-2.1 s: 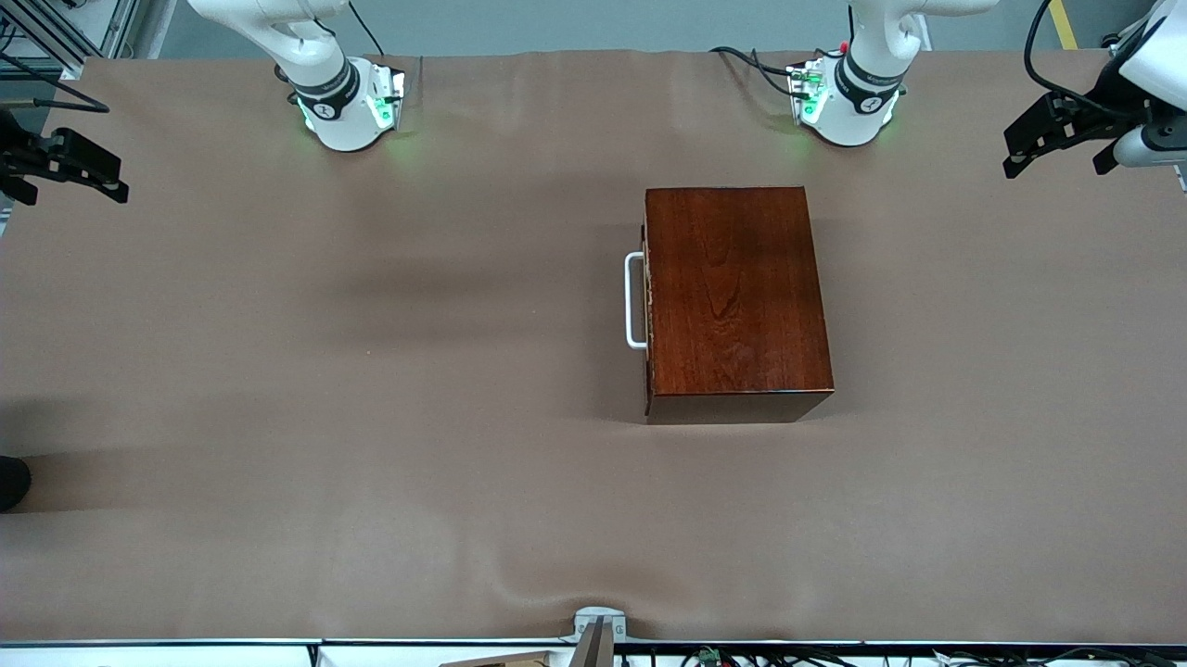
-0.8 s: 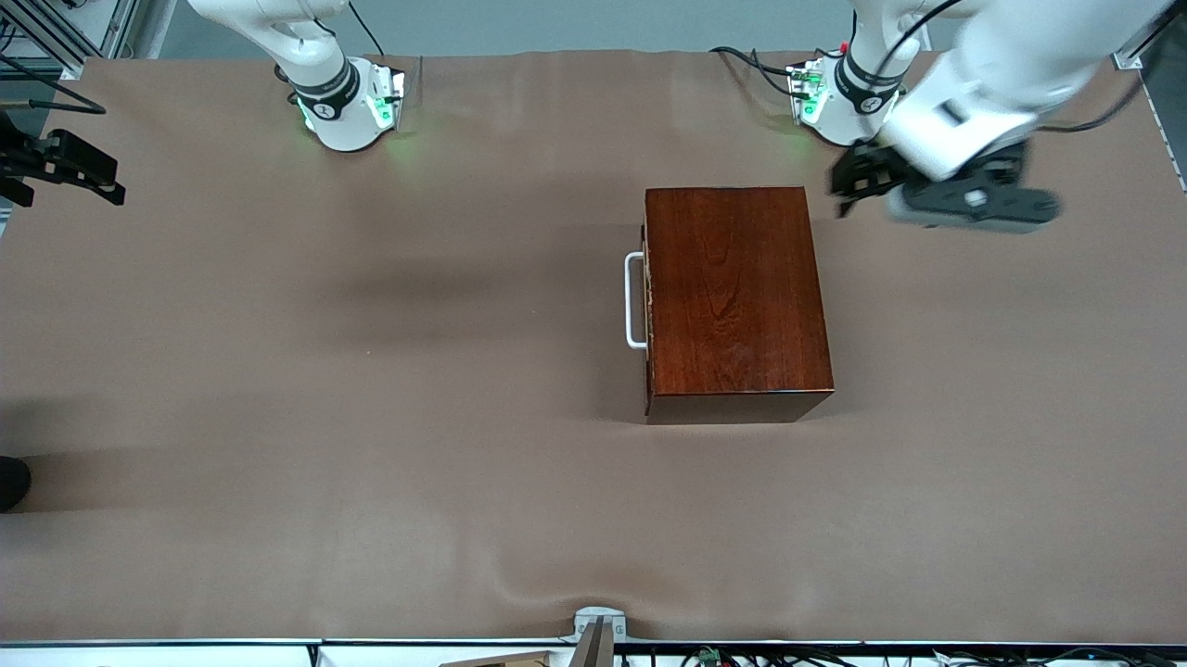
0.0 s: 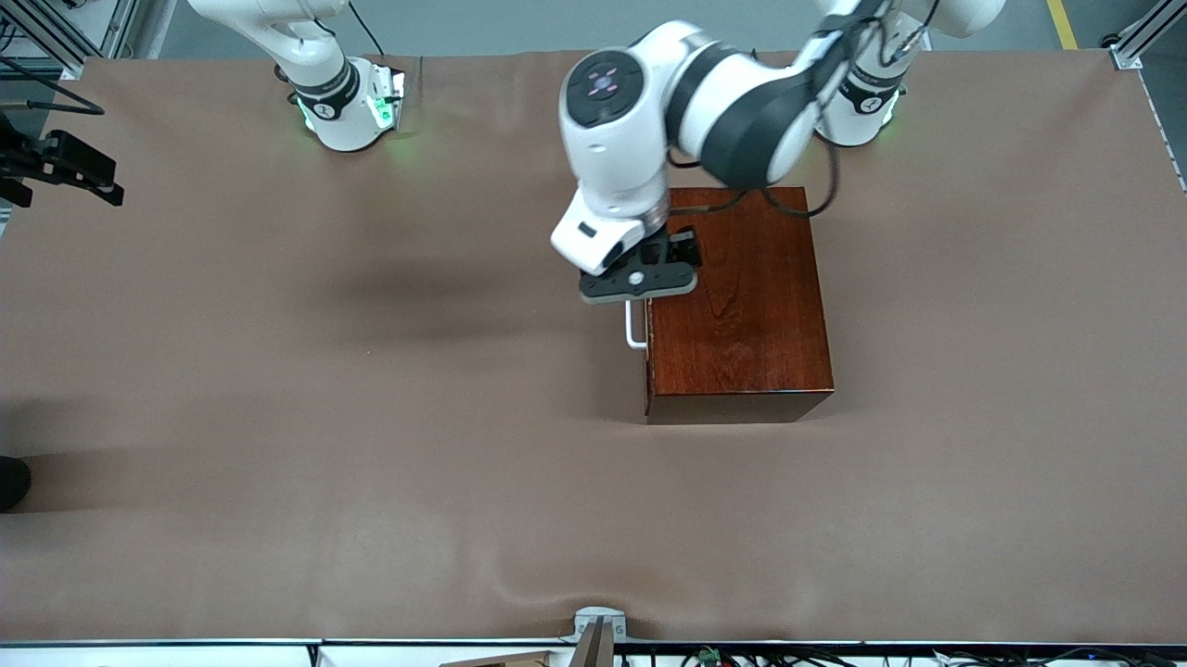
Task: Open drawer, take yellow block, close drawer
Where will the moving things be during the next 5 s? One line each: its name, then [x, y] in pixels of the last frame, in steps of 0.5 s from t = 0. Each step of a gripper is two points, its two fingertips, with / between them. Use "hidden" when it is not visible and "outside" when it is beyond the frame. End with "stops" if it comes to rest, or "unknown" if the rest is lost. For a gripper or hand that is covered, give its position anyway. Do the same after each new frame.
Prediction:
wooden drawer with white handle: [720, 302] [720, 302] [720, 302] [720, 302] [720, 302] [720, 302] [720, 302] [717, 302] [710, 302] [702, 302] [696, 302]
robot's left gripper: [610, 286]/[674, 278] [573, 302]/[629, 293] [570, 306]/[622, 293] [572, 307]/[622, 296] [574, 305]/[623, 300] [579, 303]/[628, 298] [583, 305]/[631, 300] [582, 307]/[630, 301] [566, 312]/[615, 304] [559, 315]/[608, 306] [553, 317]/[603, 307]

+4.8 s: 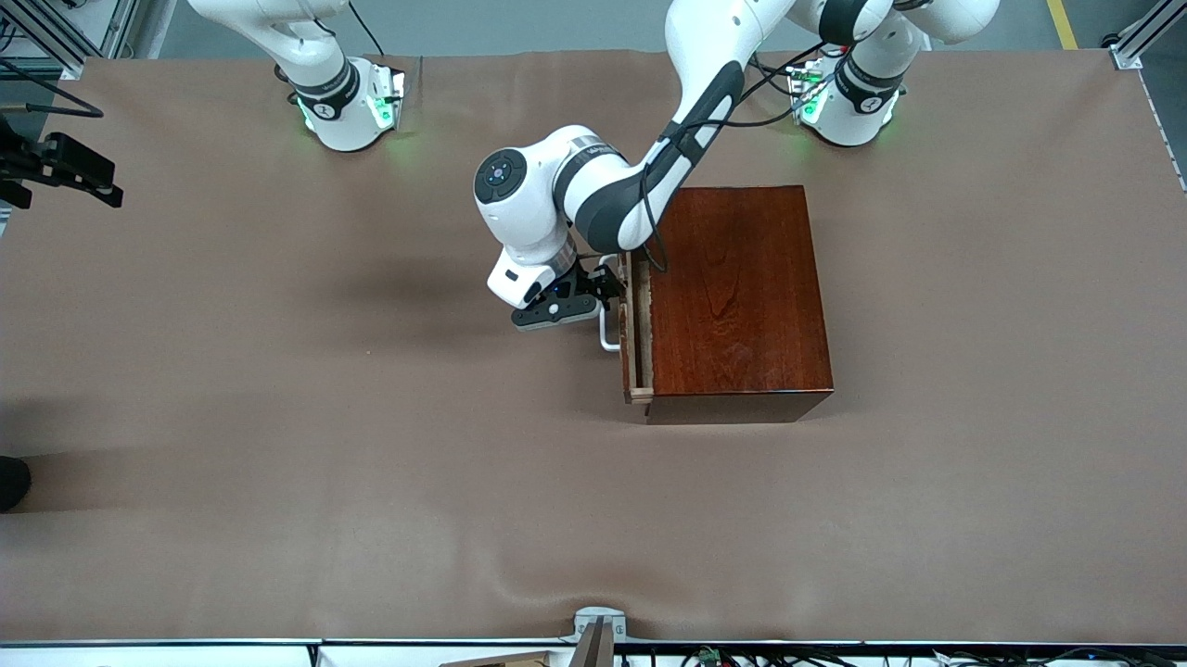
wooden drawer with white handle: [697, 302] [693, 302] [683, 302] [654, 303] [640, 304] stops
robot's left gripper: [554, 316]/[603, 306] [548, 317]/[598, 307] [542, 318]/[592, 307] [516, 316]/[568, 308] [491, 309]/[544, 304] [497, 309]/[555, 300] [687, 319]/[758, 297] [889, 325]/[966, 304] [995, 272]/[1073, 257] [1017, 237]/[1096, 224] [1019, 231]/[1100, 220]
robot's right gripper: [32, 200]/[117, 200] [37, 206]/[121, 205] [32, 210]/[118, 210] [25, 218]/[111, 218] [23, 220]/[109, 220] [12, 241]/[98, 243] [7, 257]/[89, 262] [54, 276]/[127, 281] [165, 267]/[226, 293] [265, 236]/[316, 278] [384, 221]/[421, 274]

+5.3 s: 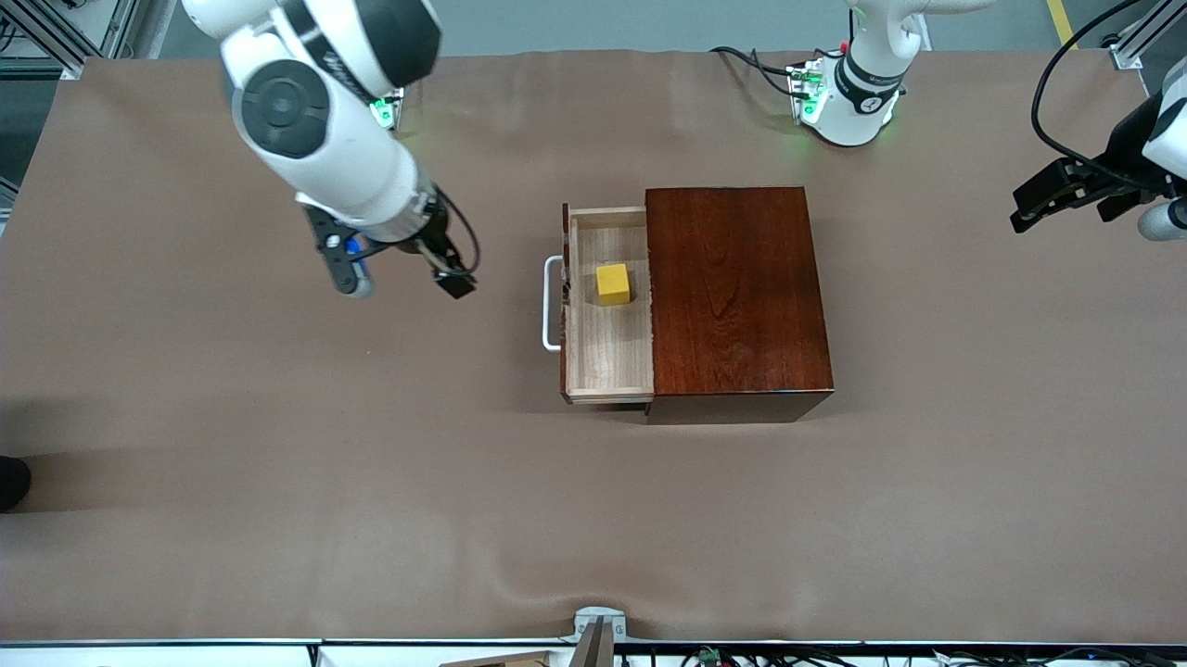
yellow block: [612, 283] [612, 283] [612, 283] [612, 283] [612, 283] [612, 283] [614, 286] [606, 291] [568, 300] [488, 315] [391, 333]
robot's left gripper: [1018, 226]/[1098, 216] [1017, 223]/[1097, 213] [1013, 224]/[1093, 214] [1013, 224]/[1093, 214] [1012, 224]/[1092, 214] [1009, 224]/[1089, 214] [1008, 224]/[1088, 214] [1008, 224]/[1088, 214] [1008, 224]/[1088, 214] [934, 214]/[1014, 208] [734, 230]/[804, 215]
robot's right gripper: [441, 225]/[468, 281] [529, 237]/[545, 294] [575, 247]/[588, 300] [599, 255]/[611, 305] [605, 266]/[617, 315] [601, 269]/[613, 317] [606, 280]/[614, 308] [602, 280]/[609, 309] [565, 290]/[573, 322] [467, 312]/[481, 344] [345, 334]/[367, 362]

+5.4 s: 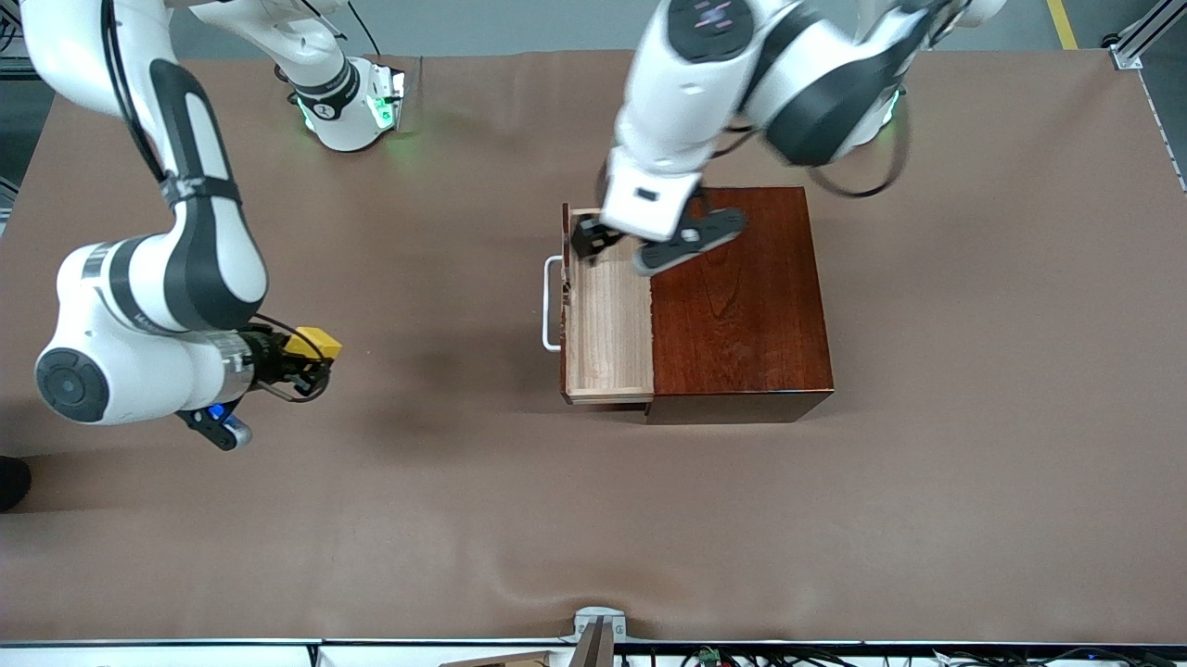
wooden drawer with white handle: [640, 304] [640, 304] [640, 304] [644, 304] [653, 304] [676, 303] [708, 302] [720, 302] stops
yellow block: [317, 346] [306, 353] [295, 360] stops
robot's left gripper: [592, 260]/[650, 235] [490, 290]/[536, 260] [480, 321]/[516, 287] [497, 332]/[525, 295] [516, 337]/[541, 298] [550, 346]/[571, 302] [586, 350]/[603, 303] [606, 354]/[620, 306] [583, 345]/[601, 296] [665, 321]/[697, 264] [841, 325]/[894, 276]
robot's right gripper: [301, 342]/[327, 362] [269, 357]/[296, 367] [270, 367]/[297, 370] [274, 367]/[301, 368] [275, 364]/[302, 366] [259, 359]/[306, 365] [244, 358]/[294, 363] [219, 359]/[276, 362] [169, 347]/[233, 350] [106, 325]/[178, 330] [31, 249]/[112, 256]

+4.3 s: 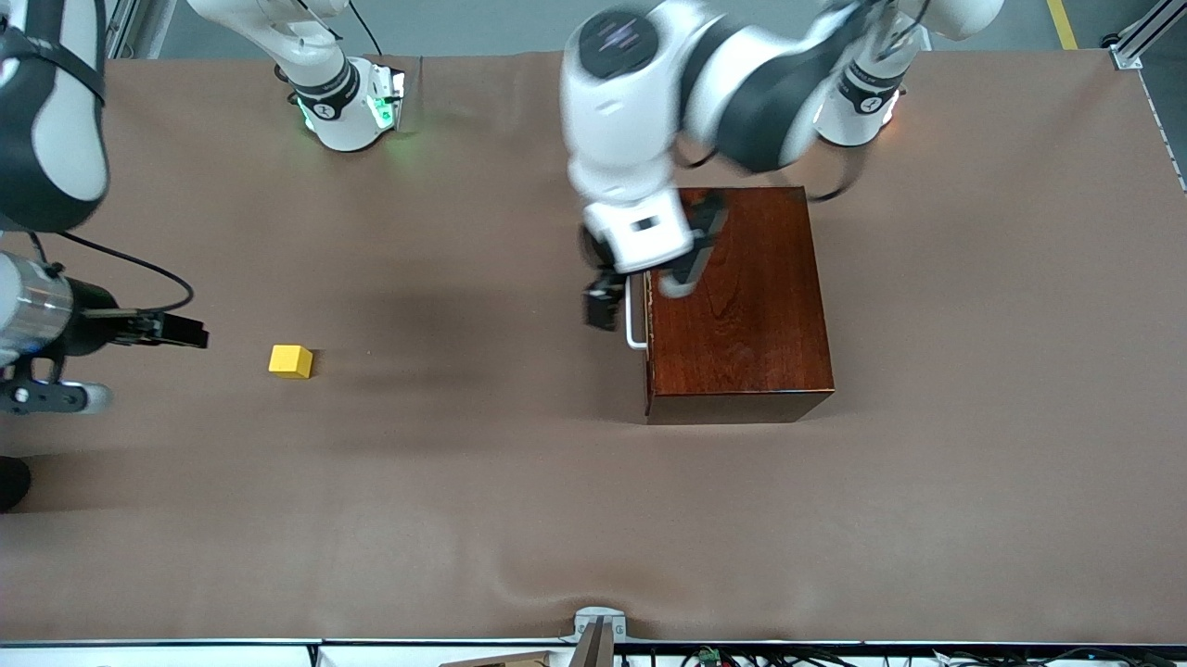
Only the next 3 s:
robot's left gripper: [606, 327]/[633, 274] [780, 324]/[823, 268] [921, 294]/[990, 263] [994, 240]/[1069, 225] [997, 200]/[1073, 194] stops
robot's right gripper: [133, 337]/[202, 340] [59, 288]/[135, 295] [8, 216]/[89, 227] [40, 201]/[115, 211] [47, 195]/[126, 200] stops

